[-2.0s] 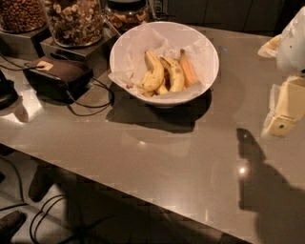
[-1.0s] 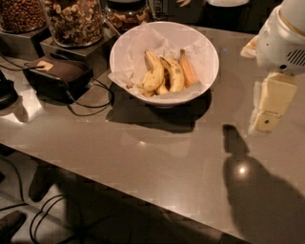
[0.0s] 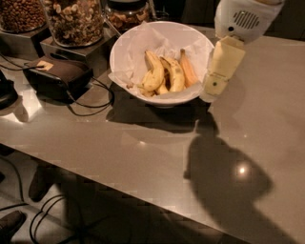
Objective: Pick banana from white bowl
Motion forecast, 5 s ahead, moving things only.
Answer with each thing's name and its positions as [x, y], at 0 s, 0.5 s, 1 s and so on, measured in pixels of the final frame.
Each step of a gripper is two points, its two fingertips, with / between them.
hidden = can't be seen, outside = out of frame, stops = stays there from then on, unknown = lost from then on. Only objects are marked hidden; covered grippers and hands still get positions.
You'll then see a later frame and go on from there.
robot gripper: [206, 100]/[217, 33] [197, 93]/[209, 29] [179, 81]/[193, 22] [167, 74]/[185, 28] [163, 69]/[183, 42] [165, 70]/[186, 46] [166, 71]/[188, 50] [164, 71]/[184, 52] [163, 71]/[185, 51] [168, 71]/[191, 56] [169, 73]/[191, 59]

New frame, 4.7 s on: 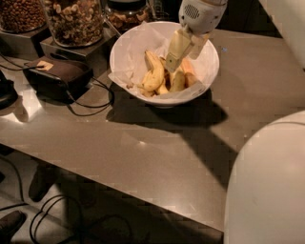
robot gripper: [170, 71]/[193, 57] [168, 74]/[190, 60] [165, 76]/[188, 62] [164, 78]/[187, 63] [166, 77]/[189, 62] [167, 73]/[191, 59] [165, 71]/[193, 56] [159, 70]/[199, 50] [152, 70]/[200, 46] [150, 72]/[195, 48] [150, 74]/[189, 52]

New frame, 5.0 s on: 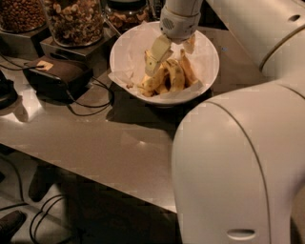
robot gripper: [150, 74]/[189, 52] [152, 75]/[186, 57] [153, 75]/[185, 59] [155, 75]/[185, 59] [156, 76]/[184, 60] [158, 78]/[184, 63] [160, 80]/[183, 68] [162, 83]/[182, 71] [165, 83]/[181, 74] [166, 82]/[180, 74] [167, 79]/[179, 71]

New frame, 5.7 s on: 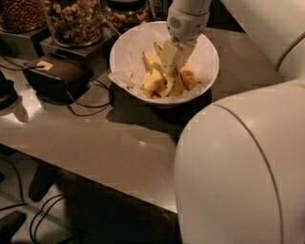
yellow banana with brown spots: [170, 67] [168, 62] [167, 55] [165, 53] [162, 51] [156, 50] [153, 50] [156, 55] [158, 61] [160, 67] [164, 74]
robot gripper: [168, 74]/[178, 68] [167, 68]/[177, 61] [166, 59]/[175, 53] [164, 56]/[174, 50] [160, 54]/[170, 48] [154, 51]/[164, 45] [151, 51]/[161, 45] [154, 56]/[164, 48] [155, 60]/[166, 52] [157, 65]/[167, 57] [161, 72]/[173, 64]

